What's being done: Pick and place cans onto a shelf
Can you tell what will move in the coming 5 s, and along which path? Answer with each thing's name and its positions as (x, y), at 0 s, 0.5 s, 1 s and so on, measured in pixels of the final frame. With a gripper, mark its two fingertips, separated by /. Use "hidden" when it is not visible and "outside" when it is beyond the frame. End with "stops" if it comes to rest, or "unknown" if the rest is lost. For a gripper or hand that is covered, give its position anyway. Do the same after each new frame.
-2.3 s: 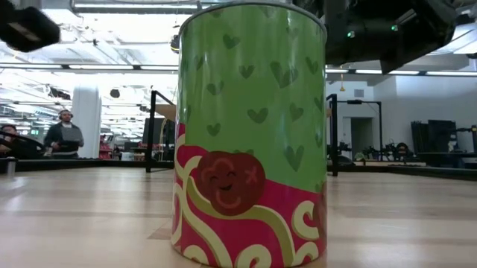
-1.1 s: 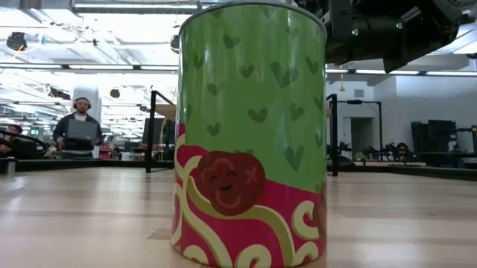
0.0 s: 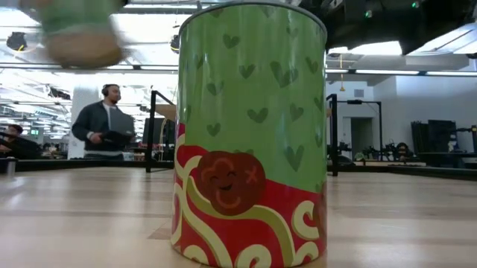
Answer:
green can: (79, 22) (204, 2) hidden hidden hidden hidden hidden hidden hidden hidden hidden
robot's left gripper: outside (195, 12)/(195, 12) (227, 58)/(227, 58) (225, 68)/(225, 68) (226, 68)/(227, 68) (227, 55)/(228, 53) (216, 41)/(216, 41) (218, 81)/(218, 81) (230, 95)/(230, 95) (229, 82)/(229, 82) (192, 36)/(192, 36)
robot's right gripper: (246, 33)/(246, 33) (263, 23)/(262, 23) (262, 27)/(262, 27) (263, 31)/(263, 31) (263, 31)/(263, 31) (264, 32)/(264, 33) (268, 36)/(268, 37) (264, 37)/(264, 37) (264, 38)/(264, 38) (265, 40)/(265, 40) (266, 43)/(266, 44)

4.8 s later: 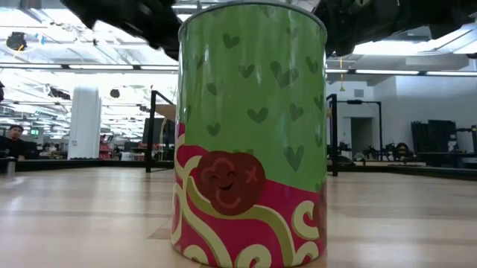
green and red spaghetti can: (250, 136) (250, 136) (250, 136) (254, 135) (259, 134) (263, 132) (266, 159) (270, 165) (267, 166) (259, 165) (286, 163)
robot's left gripper: (210, 49)/(210, 49) (177, 23)/(177, 23) (168, 46)/(168, 46) (168, 48)/(168, 48) (167, 48)/(167, 48) (163, 44)/(163, 44) (155, 50)/(155, 50) (144, 74)/(144, 74) (124, 96)/(105, 86) (156, 117)/(130, 100) (187, 98)/(169, 78)
robot's right gripper: (266, 42)/(266, 43) outside outside/(253, 41) (247, 58)/(255, 83) (239, 62)/(247, 84) (220, 14)/(228, 44) (225, 14)/(231, 43) (371, 4)/(367, 11) (377, 53)/(374, 60) (281, 125)/(281, 129) (262, 112)/(262, 115)

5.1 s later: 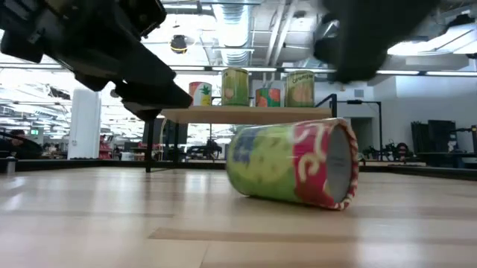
green and red spaghetti can: (293, 163) (324, 163) (243, 161) (233, 160) (233, 160) (230, 160) (227, 160) (208, 140) (209, 107) (215, 112) (222, 142)
robot's left gripper: (190, 100)/(173, 81) (203, 107)/(192, 94) (203, 128)/(195, 120) (193, 141)/(181, 134) (176, 140)/(160, 136) (175, 136)/(165, 132) (176, 146)/(169, 144) (181, 148)/(175, 146) (144, 36)/(134, 28) (103, 25)/(93, 17) (101, 29)/(91, 21)
robot's right gripper: (318, 77)/(317, 81) (433, 146)/(433, 146) (329, 147)/(329, 146) (289, 130)/(289, 130) (289, 130)/(290, 130) (277, 112)/(278, 118) (259, 136)/(257, 155) (226, 154)/(226, 155) (241, 90)/(241, 90) (250, 111)/(250, 110) (257, 131)/(255, 130)

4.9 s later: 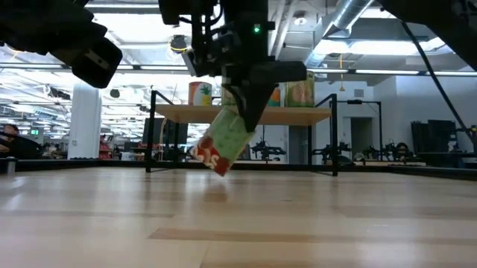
green and red spaghetti can: (223, 141) (220, 145) (216, 146) (204, 150) (202, 151) (202, 151) (202, 151) (197, 122) (190, 57) (193, 83) (195, 87)
robot's left gripper: (101, 29)/(91, 21) (101, 30)/(91, 21) (101, 31)/(91, 22) (110, 34)/(101, 27) (139, 64)/(133, 60) (166, 70)/(157, 65) (193, 116)/(183, 120) (193, 123)/(192, 123) (192, 40)/(192, 40) (196, 67)/(196, 67) (199, 72)/(199, 71)
robot's right gripper: (256, 130)/(255, 129) (256, 132)/(252, 130) (255, 130)/(248, 126) (245, 94)/(239, 88) (224, 77)/(224, 77) (241, 56)/(241, 56) (251, 46)/(251, 46) (251, 44)/(251, 44) (247, 40)/(247, 40) stops

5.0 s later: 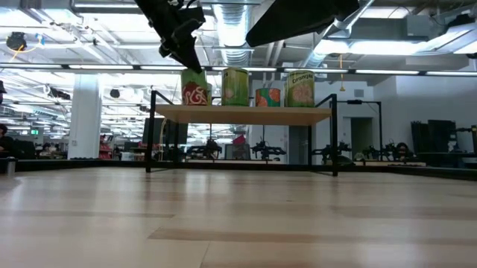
robot's left gripper: (199, 72)/(199, 71) (203, 76)/(204, 75) (202, 76)/(204, 75) (203, 71)/(205, 70) (193, 34)/(193, 33) (168, 13)/(168, 13) (144, 20)/(144, 20) (127, 31)/(127, 31) (117, 38)/(117, 38) (123, 57)/(123, 57) (122, 57)/(122, 57)
robot's right gripper: (246, 38)/(247, 38) (247, 38)/(247, 39) (247, 39)/(247, 39) (247, 39)/(247, 39) (256, 43)/(256, 43) (272, 24)/(272, 24) (325, 27)/(324, 27) (360, 29)/(360, 29) (381, 41)/(381, 41) (369, 67)/(369, 68) (364, 80)/(364, 81)

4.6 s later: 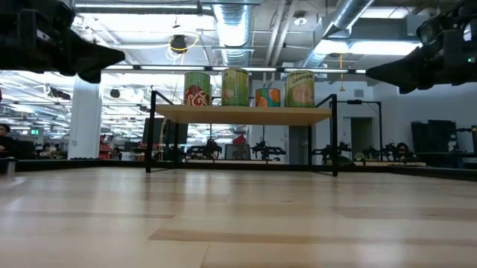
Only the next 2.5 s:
robot's right gripper: (367, 71)/(367, 71) (364, 80)/(363, 81) stops

